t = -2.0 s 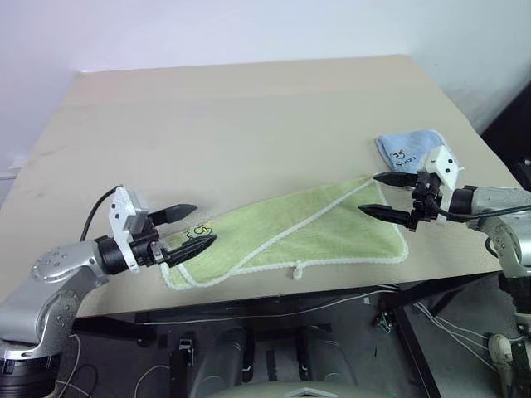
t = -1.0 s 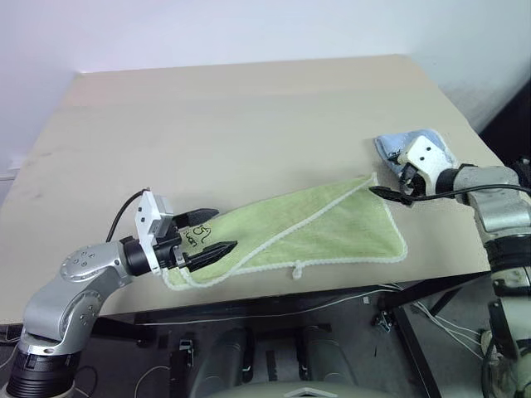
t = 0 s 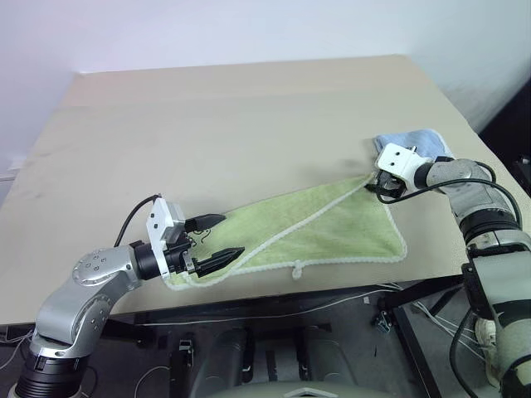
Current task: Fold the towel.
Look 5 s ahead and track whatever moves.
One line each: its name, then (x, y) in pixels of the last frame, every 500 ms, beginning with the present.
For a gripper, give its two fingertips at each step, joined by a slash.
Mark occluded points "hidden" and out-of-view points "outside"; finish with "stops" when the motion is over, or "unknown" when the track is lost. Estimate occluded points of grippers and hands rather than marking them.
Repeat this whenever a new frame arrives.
green towel: (299, 235) (299, 234) (298, 229) (286, 204) (270, 171) (269, 171) (269, 170) (269, 170) (272, 170) (242, 159) (234, 115)
left gripper: (227, 216)/(245, 248) (226, 217)/(245, 249) (226, 211)/(245, 244) (230, 226)/(246, 261) (231, 234)/(247, 269) (230, 236)/(244, 268) (230, 239)/(241, 267) (233, 250)/(237, 265) (225, 232)/(227, 236) (150, 135)/(152, 138) (96, 86)/(99, 89)
right gripper: (379, 172)/(365, 187) (367, 174)/(364, 177) (363, 153)/(361, 157) (353, 95)/(351, 99) (343, 29)/(341, 34) (344, 28)/(342, 33) (346, 26)/(344, 31) (348, 26)/(346, 31) (351, 25)/(350, 30) (364, 28)/(362, 33) (377, 58)/(375, 62)

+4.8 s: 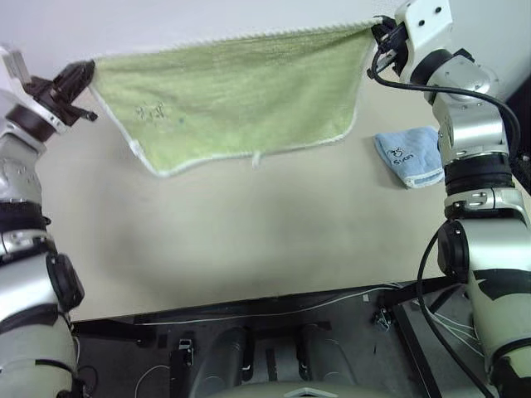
green towel: (230, 96) (239, 142) (249, 188) (256, 218) (258, 231) (255, 230) (251, 224) (251, 220) (251, 217) stops
left gripper: (92, 61)/(95, 64) (102, 125)/(105, 127) (112, 194)/(114, 196) (113, 233)/(114, 236) (110, 245)/(112, 248) (115, 231)/(117, 233) (126, 205)/(128, 207) (134, 200)/(136, 203) (142, 196)/(144, 198) (147, 193)/(148, 195) (150, 190)/(158, 198)
right gripper: (378, 19)/(376, 24) (376, 116)/(373, 120) (380, 203)/(378, 206) (396, 245)/(395, 248) (406, 260)/(404, 263) (393, 237)/(392, 240) (367, 202)/(365, 205) (358, 193)/(357, 197) (353, 187)/(351, 190) (352, 185)/(349, 189) (355, 185)/(347, 194)

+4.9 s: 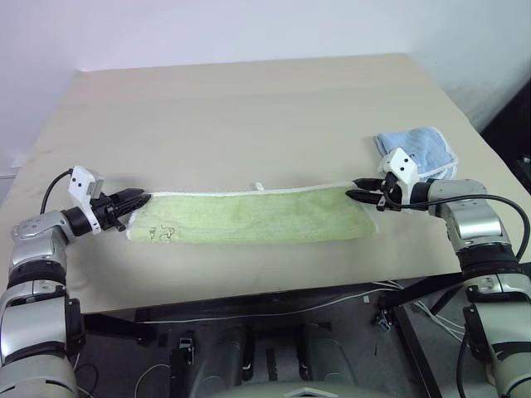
green towel: (251, 216) (251, 216) (251, 217) (251, 217) (251, 217) (253, 218) (250, 220) (239, 220) (231, 220) (226, 220) (223, 220)
left gripper: (144, 190)/(152, 196) (172, 192)/(183, 205) (199, 194)/(214, 215) (221, 196)/(239, 222) (237, 198)/(255, 227) (239, 202)/(256, 233) (237, 205)/(255, 236) (237, 205)/(254, 236) (231, 204)/(248, 234) (222, 203)/(240, 232) (216, 198)/(234, 227)
right gripper: (353, 181)/(345, 192) (363, 200)/(355, 203) (374, 220)/(366, 213) (376, 233)/(368, 219) (366, 236)/(359, 216) (367, 228)/(361, 216) (355, 217)/(352, 214) (320, 210)/(319, 207) (284, 215)/(282, 213) (261, 223)/(259, 221) (253, 225)/(251, 223)

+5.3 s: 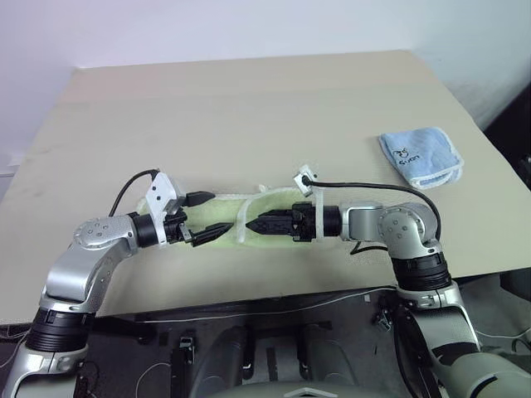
left gripper: (216, 195)/(234, 224) (249, 197)/(258, 211) (280, 206)/(281, 209) (271, 236)/(272, 239) (252, 228)/(252, 231) (264, 234)/(265, 236) (252, 226)/(259, 238) (168, 175)/(192, 191) (107, 230)/(131, 231) (123, 243)/(131, 232) (131, 249)/(143, 223)
right gripper: (249, 226)/(246, 225) (265, 207)/(262, 208) (276, 192)/(275, 194) (273, 199)/(271, 202) (270, 199)/(268, 201) (268, 191)/(266, 193) (274, 197)/(272, 199) (267, 196)/(263, 205) (257, 188)/(249, 224) (254, 182)/(245, 216) (259, 185)/(249, 219)

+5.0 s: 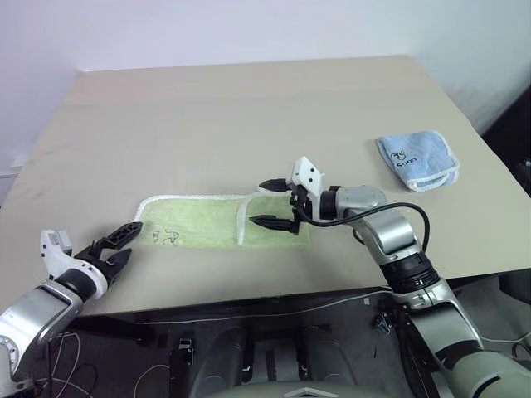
green towel: (221, 221) (221, 221) (220, 219) (242, 218) (256, 215) (263, 218) (266, 220) stops
left gripper: (131, 249)/(143, 223) (139, 236)/(147, 219) (139, 226)/(142, 221) (191, 198)/(192, 196) (253, 203)/(255, 201) (277, 216)/(279, 214) (294, 222)/(295, 220) (296, 219)/(298, 217) (283, 210)/(284, 210) (271, 201)/(271, 203) (255, 206)/(259, 209)
right gripper: (259, 185)/(249, 219) (263, 184)/(252, 217) (264, 189)/(254, 223) (279, 178)/(268, 212) (322, 157)/(303, 186) (329, 159)/(308, 185) (333, 156)/(311, 182) (324, 159)/(305, 182) (300, 170)/(288, 183) (275, 180)/(272, 185) (276, 185)/(271, 190)

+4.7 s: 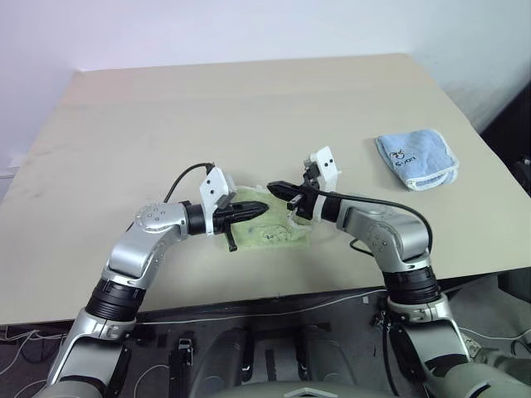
green towel: (267, 220) (267, 220) (267, 220) (268, 220) (270, 220) (275, 219) (277, 219) (254, 197) (192, 155) (120, 132) (114, 157)
left gripper: (268, 205)/(269, 207) (246, 206)/(252, 210) (224, 207)/(235, 212) (209, 210)/(225, 212) (227, 221)/(241, 204) (245, 221)/(256, 211) (262, 219)/(265, 217) (240, 197)/(242, 195) (182, 152)/(184, 150) (114, 131)/(115, 126) (111, 163)/(114, 155)
right gripper: (268, 184)/(266, 187) (281, 186)/(274, 192) (294, 187)/(282, 197) (307, 191)/(292, 206) (317, 206)/(309, 231) (320, 207)/(310, 231) (324, 206)/(311, 230) (320, 204)/(306, 227) (315, 200)/(300, 221) (313, 201)/(297, 219) (315, 208)/(300, 228)

